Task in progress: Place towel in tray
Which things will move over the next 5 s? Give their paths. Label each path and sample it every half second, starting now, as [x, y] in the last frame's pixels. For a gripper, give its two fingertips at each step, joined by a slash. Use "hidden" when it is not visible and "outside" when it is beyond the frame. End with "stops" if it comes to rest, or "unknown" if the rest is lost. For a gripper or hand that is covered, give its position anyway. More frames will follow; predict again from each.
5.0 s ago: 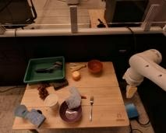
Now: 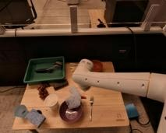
gray-blue towel: [74, 99] [74, 99] [74, 99] [74, 99] [74, 99] [73, 99] [73, 99] [72, 100] [72, 100] stops
small red pepper: [81, 97] [81, 97] [81, 97] [81, 97] [81, 97] [81, 97] [80, 96] [80, 95] [79, 93] [78, 91] [77, 90]
robot's right gripper: [85, 90]/[81, 85] [80, 88]/[78, 86] [79, 89]/[76, 86] [81, 94]/[71, 83] [80, 95]/[69, 84] [82, 96]/[70, 85] [82, 98]/[68, 89] [76, 97]/[65, 92] [72, 96]/[69, 94] [72, 95]/[71, 94] [72, 93]/[71, 92]

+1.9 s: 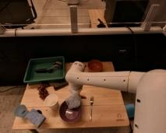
gray-blue towel: [74, 99] [73, 99] [73, 99] [73, 100] [72, 100] [71, 100] [71, 100] [71, 99] [72, 98] [76, 96] [78, 92]
small red pepper: [81, 97] [81, 97] [81, 96] [80, 95] [79, 93] [78, 92] [77, 90] [78, 89] [78, 87] [82, 87] [83, 84]
robot's right gripper: [81, 95]/[69, 83] [81, 95]/[70, 84] [83, 98]/[70, 89] [78, 98]/[65, 91] [73, 97]/[68, 94] [72, 95]/[71, 95] [72, 93]/[71, 92] [76, 93]/[69, 89] [75, 90]/[71, 88] [79, 88]/[78, 87] [81, 85]/[80, 84]

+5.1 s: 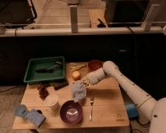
gray-blue towel: [79, 91] [72, 80] [64, 74] [59, 70] [55, 67] [53, 68] [51, 72] [52, 71] [53, 71] stops
small red pepper: [84, 84] [77, 74] [68, 68] [64, 64] [60, 60] hidden hidden hidden hidden hidden hidden
robot's right gripper: [80, 84]/[80, 83] [74, 74]/[73, 74] [66, 68]/[66, 67] [61, 63]/[60, 62] [58, 60]/[57, 58] [54, 66]/[46, 57] [55, 70]/[45, 58] [55, 71]/[44, 60] [56, 70]/[45, 59] [58, 69]/[47, 57] [57, 69]/[47, 57]

